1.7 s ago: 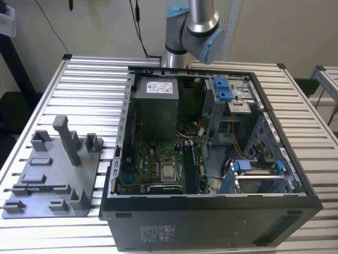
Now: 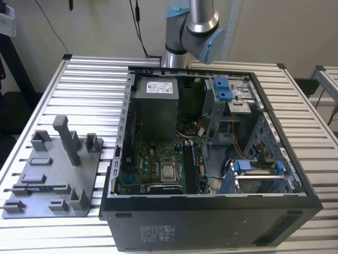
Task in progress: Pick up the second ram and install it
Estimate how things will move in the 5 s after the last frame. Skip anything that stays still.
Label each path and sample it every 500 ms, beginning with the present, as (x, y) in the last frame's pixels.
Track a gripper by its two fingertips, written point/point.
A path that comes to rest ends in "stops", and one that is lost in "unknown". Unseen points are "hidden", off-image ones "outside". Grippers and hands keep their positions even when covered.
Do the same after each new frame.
black two-finger gripper: (8, 110)/(0, 131) (9, 111)/(0, 132) (11, 114)/(0, 134) (14, 117)/(0, 138) (16, 121)/(3, 142) (19, 124)/(6, 146) (21, 128)/(8, 150) (24, 131)/(11, 153) (25, 132)/(13, 154) (27, 134)/(15, 156) (28, 137)/(16, 158)

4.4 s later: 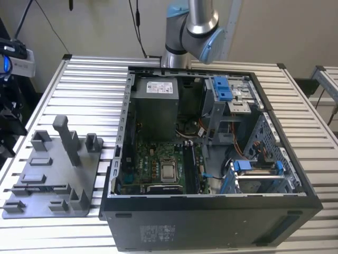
black two-finger gripper: (26, 134)/(14, 156) (28, 136)/(16, 158) (29, 139)/(17, 160) (30, 140)/(19, 162) (30, 141)/(19, 163) (32, 143)/(20, 165) (33, 146)/(22, 167) (35, 149)/(24, 170) (36, 151)/(26, 173) (37, 154)/(27, 175) (38, 156)/(29, 177)

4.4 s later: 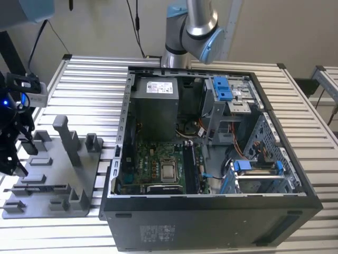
black two-finger gripper: (37, 153)/(27, 175) (38, 155)/(28, 176) (39, 157)/(30, 178) (40, 159)/(31, 180) (41, 161)/(31, 182) (41, 163)/(32, 184) (41, 166)/(32, 186) (42, 168)/(33, 189) (42, 170)/(33, 191) (43, 172)/(35, 194) (44, 175)/(36, 196)

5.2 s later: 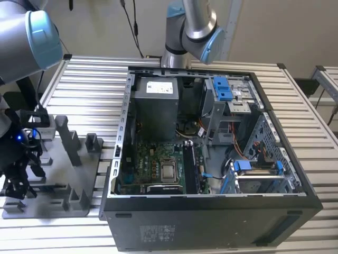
black two-finger gripper: (44, 176)/(36, 196) (45, 176)/(36, 197) (45, 177)/(36, 198) (45, 177)/(37, 197) (45, 180)/(38, 195) (44, 181)/(39, 194) (43, 186)/(40, 190) stops

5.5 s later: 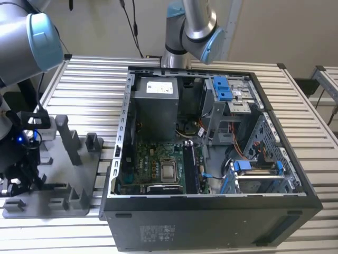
RAM stick: (40, 187) (39, 185) (38, 184) (37, 182) (36, 180) (35, 179) (34, 177) (33, 175) (32, 173) (31, 171) (29, 169)
black two-finger gripper: (42, 186)/(41, 188) (41, 184)/(40, 186) (40, 183)/(39, 185) (38, 181)/(37, 183) (37, 179)/(36, 182) (36, 178)/(35, 180) (35, 176)/(34, 178) (34, 174)/(33, 176) (33, 172)/(32, 174) (31, 170)/(30, 172) (30, 167)/(29, 170)

